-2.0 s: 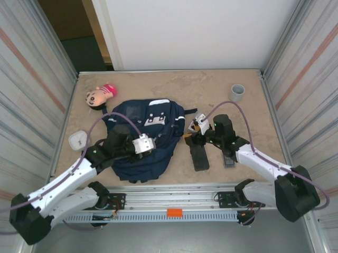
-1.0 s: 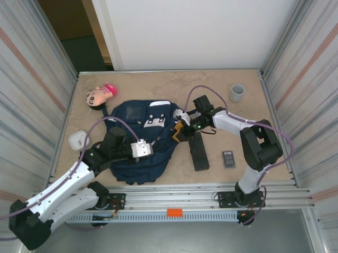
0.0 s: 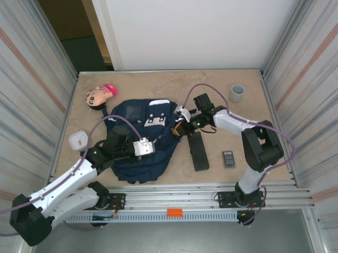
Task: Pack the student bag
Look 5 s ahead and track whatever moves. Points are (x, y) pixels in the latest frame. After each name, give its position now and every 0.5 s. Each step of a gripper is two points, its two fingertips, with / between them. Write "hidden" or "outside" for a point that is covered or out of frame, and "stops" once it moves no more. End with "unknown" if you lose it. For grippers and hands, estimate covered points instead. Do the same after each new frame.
navy blue backpack: (144, 138) (146, 132) (147, 133) (147, 133) (150, 130) stops
robot's left gripper: (150, 147)/(150, 148) (155, 138)/(156, 139) (157, 131)/(164, 142) (148, 136)/(157, 145) (160, 137)/(161, 138) (162, 134)/(163, 135) (153, 129)/(159, 132) (155, 148)/(161, 151) (155, 153)/(162, 155) (157, 152)/(164, 154) (154, 150)/(161, 152)
robot's right gripper: (174, 132)/(174, 132) (171, 138)/(171, 138) (175, 139)/(175, 139) (176, 142)/(176, 142) (176, 140)/(176, 140) (165, 146)/(165, 146) (164, 145)/(164, 145) (170, 141)/(175, 143) (178, 138)/(186, 142) (173, 138)/(180, 142) (174, 136)/(182, 140)

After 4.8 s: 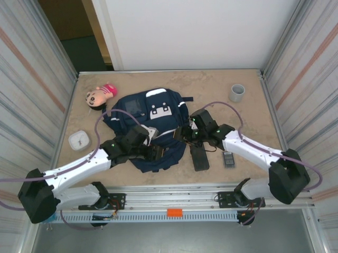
robot's left gripper: (155, 150)/(162, 152) (154, 150)/(161, 152) (155, 150)/(162, 152) (158, 146)/(165, 147) (157, 146)/(164, 147) (160, 147)/(167, 147) (155, 146)/(162, 146) (156, 150)/(164, 148) (160, 143)/(165, 143) (157, 136)/(164, 136) (156, 141)/(162, 141)
robot's right gripper: (175, 137)/(183, 141) (170, 140)/(180, 145) (173, 137)/(173, 137) (169, 130)/(169, 130) (168, 128)/(168, 128) (167, 127)/(168, 127) (166, 122)/(166, 123) (165, 122)/(165, 122) (164, 119)/(164, 119) (163, 121)/(163, 121) (163, 122)/(163, 122)

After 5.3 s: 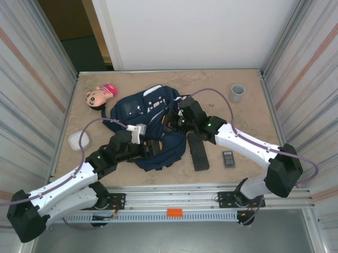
navy blue backpack: (151, 126) (151, 126) (151, 126) (151, 126) (151, 126) (151, 126) (152, 126) (150, 128) (150, 133) stops
robot's left gripper: (155, 145)/(162, 145) (161, 145)/(168, 145) (161, 139)/(167, 139) (162, 140)/(162, 140) (150, 143)/(156, 142) (152, 129)/(159, 142) (153, 128)/(160, 142) (146, 136)/(146, 137) (146, 140)/(146, 140) (146, 140)/(146, 140) (146, 129)/(150, 139)
robot's right gripper: (163, 122)/(163, 122) (163, 121)/(163, 122) (163, 121)/(163, 121) (164, 122)/(164, 122) (167, 119)/(167, 120) (168, 120)/(168, 120) (168, 120)/(168, 120) (171, 116)/(176, 117) (165, 139)/(168, 127) (161, 132)/(161, 132) (163, 130)/(163, 130)

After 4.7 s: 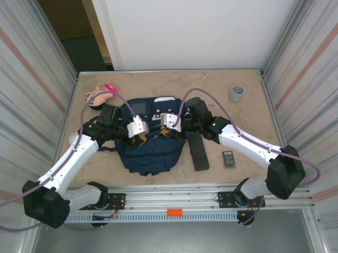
navy blue backpack: (151, 134) (151, 134) (151, 134) (151, 134) (151, 134) (153, 133) (157, 132) (158, 132) (160, 133) (163, 136) (161, 140)
robot's left gripper: (146, 138)/(147, 139) (144, 127)/(149, 136) (145, 150)/(151, 151) (149, 146)/(155, 146) (151, 141)/(156, 142) (149, 142)/(149, 142) (140, 144)/(140, 144) (144, 145)/(144, 145) (142, 143)/(142, 143) (128, 137)/(128, 137) (122, 122)/(128, 121)
robot's right gripper: (162, 131)/(162, 130) (162, 130)/(162, 130) (162, 130)/(162, 130) (161, 130)/(161, 130) (159, 132)/(159, 131) (162, 130)/(162, 130) (164, 133)/(165, 124) (153, 140)/(154, 127) (152, 139)/(152, 138) (159, 132)/(159, 131) (164, 123)/(164, 122)

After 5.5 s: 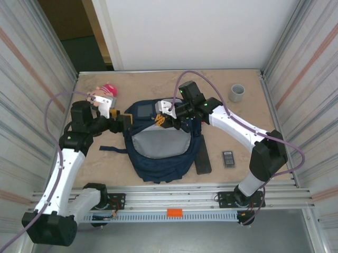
navy blue backpack: (162, 140) (162, 140) (155, 138) (146, 135) (146, 134) (146, 134) (146, 135) (148, 135) (149, 136) stops
black rectangular pencil case: (201, 154) (201, 154) (201, 154) (201, 154) (200, 152) (197, 145) (184, 139) (157, 134) (151, 129) (150, 123) (150, 119)
robot's left gripper: (121, 112)/(132, 117) (151, 113)/(155, 131) (151, 116)/(151, 118) (136, 111)/(137, 112) (137, 111)/(138, 112) (136, 111)/(138, 112) (135, 110)/(137, 111) (137, 110)/(138, 111) stops
robot's right gripper: (156, 123)/(156, 123) (156, 125)/(156, 124) (164, 122)/(165, 111) (188, 135)/(202, 132) (194, 158)/(212, 155) (194, 157)/(207, 155) (180, 139)/(190, 130) (157, 140)/(155, 126) (154, 136)/(150, 121) (157, 140)/(158, 123) (203, 130)/(219, 126)

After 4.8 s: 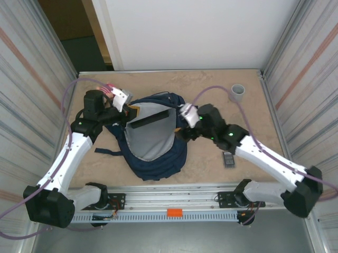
navy blue backpack: (151, 136) (151, 136) (151, 136) (151, 136) (151, 136) (151, 136) (151, 136) (151, 136) (151, 136) (155, 139) (160, 143)
clear packet with red stationery item: hidden hidden (201, 123) (201, 123) (204, 123) (200, 113) (186, 115) (170, 120) (153, 124) hidden hidden
robot's left gripper: (138, 108)/(139, 109) (138, 108)/(139, 109) (138, 108)/(139, 109) (138, 108)/(139, 109) (138, 108)/(139, 109) (138, 108)/(139, 109) (138, 108)/(139, 108) (138, 108)/(140, 109) (140, 111)/(141, 112) (157, 150)/(156, 155) (146, 139)/(148, 157)
robot's right gripper: (177, 130)/(189, 117) (222, 133)/(239, 138) (199, 123)/(214, 127) (195, 124)/(209, 128) (200, 123)/(207, 125) (199, 115)/(206, 115) (162, 139)/(163, 130) (150, 138)/(147, 128) (155, 139)/(153, 124) (173, 141)/(178, 125) (171, 162)/(174, 146)

